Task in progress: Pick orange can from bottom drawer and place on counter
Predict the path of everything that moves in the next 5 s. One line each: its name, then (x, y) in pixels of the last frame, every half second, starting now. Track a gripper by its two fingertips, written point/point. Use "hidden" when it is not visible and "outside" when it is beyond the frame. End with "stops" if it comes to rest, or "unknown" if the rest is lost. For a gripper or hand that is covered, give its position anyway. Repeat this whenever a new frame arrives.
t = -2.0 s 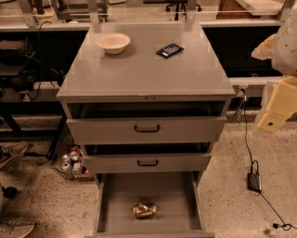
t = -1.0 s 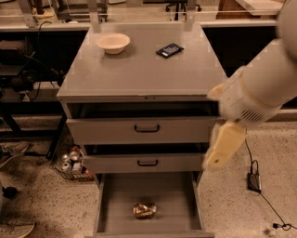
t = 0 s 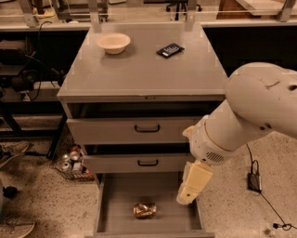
robot gripper: (182, 202)/(183, 133) (166, 225)/(167, 162) (152, 236)/(153, 180) (146, 236)/(147, 187) (152, 233)/(154, 186) (157, 229)/(161, 184) (160, 223)/(166, 182) (157, 219)/(164, 182) (154, 219)/(160, 183) (150, 221)/(155, 186) (147, 223)/(149, 189)

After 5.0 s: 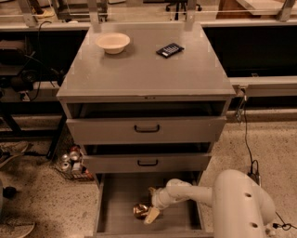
orange can: (145, 211) (144, 210) (146, 207) (154, 202) (168, 198) (172, 197) (184, 192) (198, 187) (205, 177) (209, 166) (213, 154)
robot gripper: (147, 223)/(149, 189) (143, 218)/(145, 197) (143, 216)/(145, 199) (152, 212)/(153, 194) (165, 209)/(166, 189) (169, 208)/(171, 186) (181, 203)/(184, 181) (194, 200)/(198, 175) (200, 191)/(205, 164) (204, 180)/(208, 152) (208, 169)/(212, 139)

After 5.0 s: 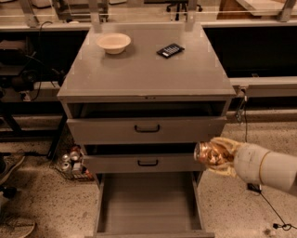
orange can: (213, 154) (219, 138) (218, 116) (209, 91) (204, 74) (195, 63) (186, 57) (179, 62) (176, 64) (176, 64) (174, 65)
robot gripper: (208, 169)/(212, 139) (214, 154)/(216, 123) (212, 131)/(215, 100) (203, 106)/(205, 76) (197, 87)/(199, 61) (189, 74)/(191, 52) (180, 67)/(182, 47) (173, 71)/(175, 51) (170, 73)/(172, 53) (171, 75)/(173, 50) (174, 81)/(175, 41)

